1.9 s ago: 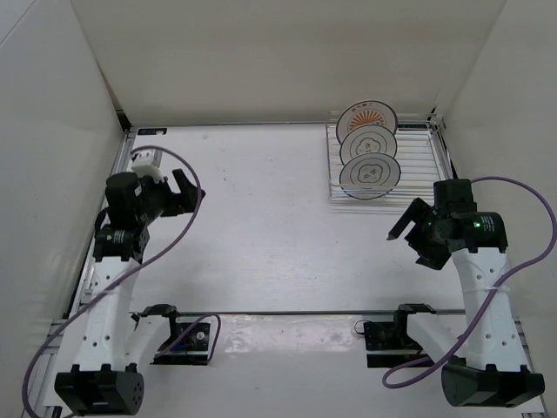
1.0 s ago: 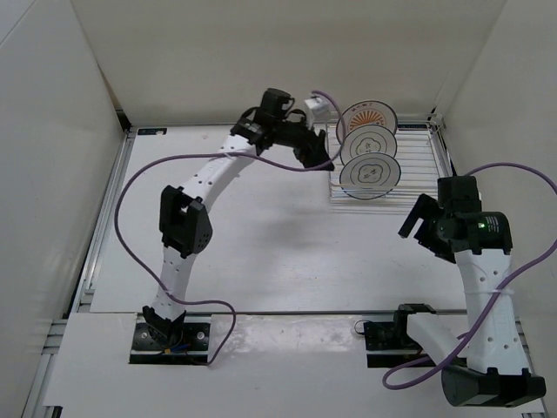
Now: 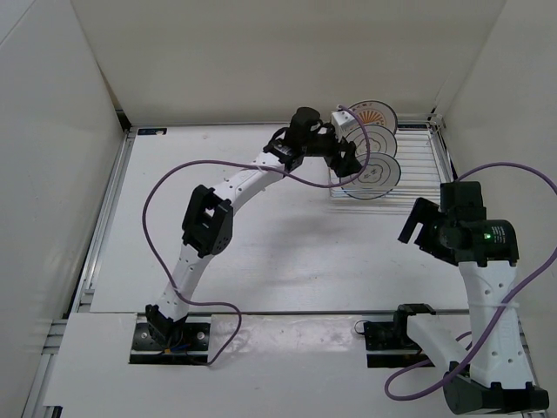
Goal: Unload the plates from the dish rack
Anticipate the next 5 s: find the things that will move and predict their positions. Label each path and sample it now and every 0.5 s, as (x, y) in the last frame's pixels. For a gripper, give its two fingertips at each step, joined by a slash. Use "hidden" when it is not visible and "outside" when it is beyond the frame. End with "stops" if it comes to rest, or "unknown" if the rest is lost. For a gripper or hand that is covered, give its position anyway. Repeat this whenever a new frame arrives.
white plate with dark rim and flower outline: (370, 176) (370, 176) (370, 176) (370, 176) (370, 176) (373, 172) (376, 146) (328, 137) (286, 219) (260, 290) (257, 304)
robot's left gripper: (353, 150)/(364, 169) (353, 156)/(362, 173) (358, 156)/(363, 164) (360, 158)/(361, 159) (361, 157)/(362, 158) (364, 151)/(364, 152) (365, 126)/(366, 127) (320, 112)/(321, 112) (248, 204)/(248, 204) (245, 265)/(246, 265) (242, 278)/(247, 279)
robot's right gripper: (403, 238)/(436, 253) (405, 237)/(436, 254) (406, 235)/(437, 252) (401, 232)/(433, 248) (401, 233)/(433, 247) (399, 234)/(431, 247) (398, 235)/(430, 248) (389, 255)/(421, 266) (382, 266)/(412, 276) (378, 264)/(408, 273) (376, 268)/(406, 275)

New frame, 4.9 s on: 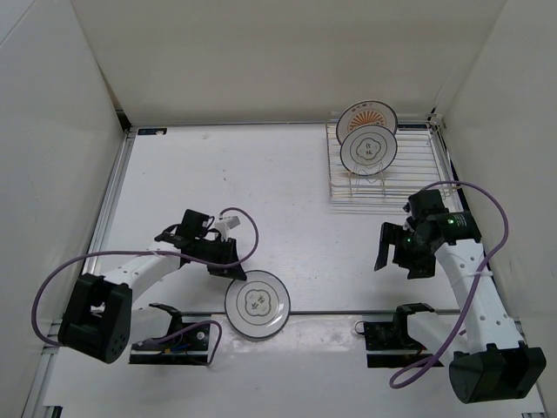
robot's left gripper: (243, 277)/(247, 278) (234, 270)/(252, 273) (244, 215)/(262, 217) (292, 120)/(305, 127) (333, 142)/(347, 157) (332, 134)/(347, 148) (336, 131)/(351, 144) (345, 137)/(355, 147) (347, 140)/(351, 143) (347, 143)/(347, 143) (344, 142)/(344, 142)
robot's right gripper: (376, 268)/(407, 275) (375, 268)/(406, 275) (379, 268)/(410, 274) (381, 267)/(412, 274) (388, 267)/(420, 275) (392, 267)/(425, 276) stops

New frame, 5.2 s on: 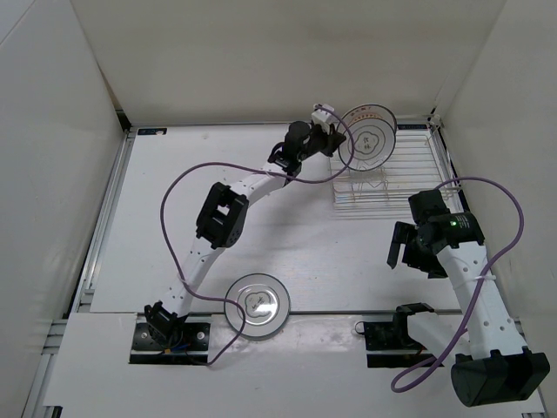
white plate with dark rim and flower outline: (257, 306) (257, 306) (257, 306) (257, 306) (257, 306) (257, 304) (258, 303) (258, 303) (258, 303) (258, 301) (260, 283)
white plate with dark rim and flower outline: (366, 144) (364, 123) (312, 131) (269, 271) (257, 304) (256, 303) (258, 301) (258, 301) (258, 301) (258, 301) (260, 282)
robot's left gripper: (344, 136)/(345, 137) (339, 116)/(339, 116) (284, 123)/(284, 123) (243, 253)/(243, 253) (231, 289)/(231, 289) (224, 291)/(231, 288) (211, 285)/(234, 276) (226, 307)/(238, 319) (258, 332)/(258, 334) (255, 345)/(255, 345) (248, 335)/(248, 335)
robot's right gripper: (395, 266)/(428, 275) (395, 268)/(428, 276) (394, 268)/(427, 277) (390, 271)/(422, 279) (387, 271)/(419, 277) (387, 272)/(419, 278) (385, 271)/(417, 277) (380, 277)/(412, 281) (375, 280)/(406, 283) stops

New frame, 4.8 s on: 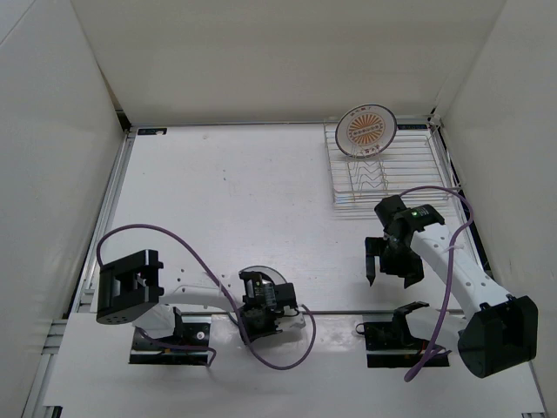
white plate with dark rim and flower outline: (258, 299) (264, 247) (265, 232) stops
white plate with dark rim and flower outline: (258, 298) (264, 246) (264, 230) stops
robot's left gripper: (248, 340)/(248, 340) (260, 284)/(260, 284) (261, 272)/(262, 274) (247, 246)/(265, 269) (205, 253)/(229, 273) (192, 258)/(217, 276) (187, 253)/(215, 270) (189, 250)/(215, 268) (184, 251)/(212, 267) stops
robot's right gripper: (372, 283)/(404, 285) (372, 280)/(404, 282) (376, 272)/(408, 273) (381, 218)/(398, 222) (360, 112)/(384, 131) (359, 80)/(371, 103) (373, 87)/(374, 108) (370, 88)/(370, 106) (372, 101)/(371, 116) (371, 105)/(370, 112) (370, 110)/(370, 113)

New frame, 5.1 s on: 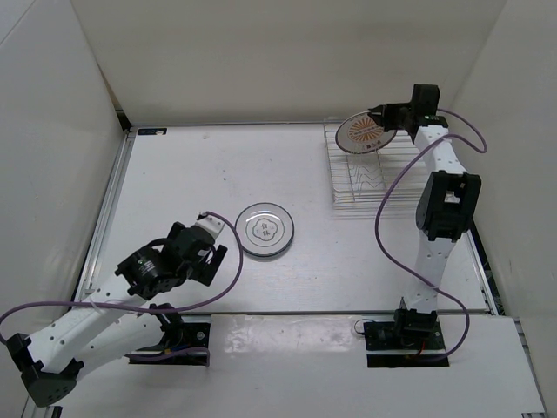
plate with orange sunburst pattern: (366, 132) (366, 135) (366, 129) (369, 115) (380, 92) (382, 185) (406, 233) (410, 261) (402, 273) (383, 271) (351, 255)
robot's left gripper: (180, 251)/(209, 266) (180, 252)/(209, 267) (183, 252)/(211, 267) (186, 251)/(212, 268) (186, 249)/(213, 267) (178, 256)/(208, 268) (178, 264)/(208, 275) (173, 271)/(204, 280) (170, 274)/(201, 283) stops
robot's right gripper: (370, 111)/(370, 114) (369, 120)/(369, 121) (370, 118)/(370, 118) (378, 105)/(378, 105) (383, 82)/(383, 82) (377, 191)/(378, 191) (397, 233)/(397, 233) (399, 262)/(399, 263) (381, 269)/(381, 269) (357, 270)/(357, 270) (314, 248)/(316, 248)

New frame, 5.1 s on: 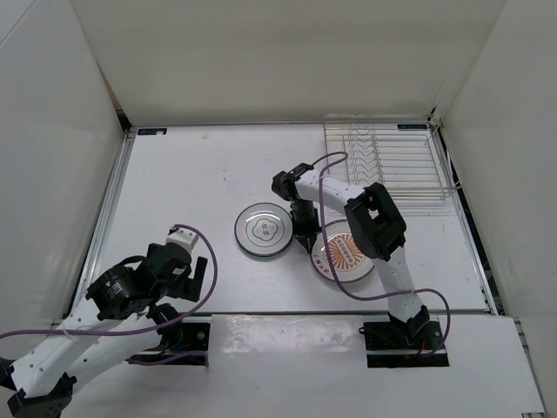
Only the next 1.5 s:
robot's left gripper: (168, 274)/(199, 283) (167, 274)/(198, 283) (170, 270)/(200, 281) (188, 239)/(219, 253)
robot's right gripper: (311, 251)/(311, 251) (303, 245)/(303, 245) (290, 214)/(299, 213) (319, 203)/(338, 201)

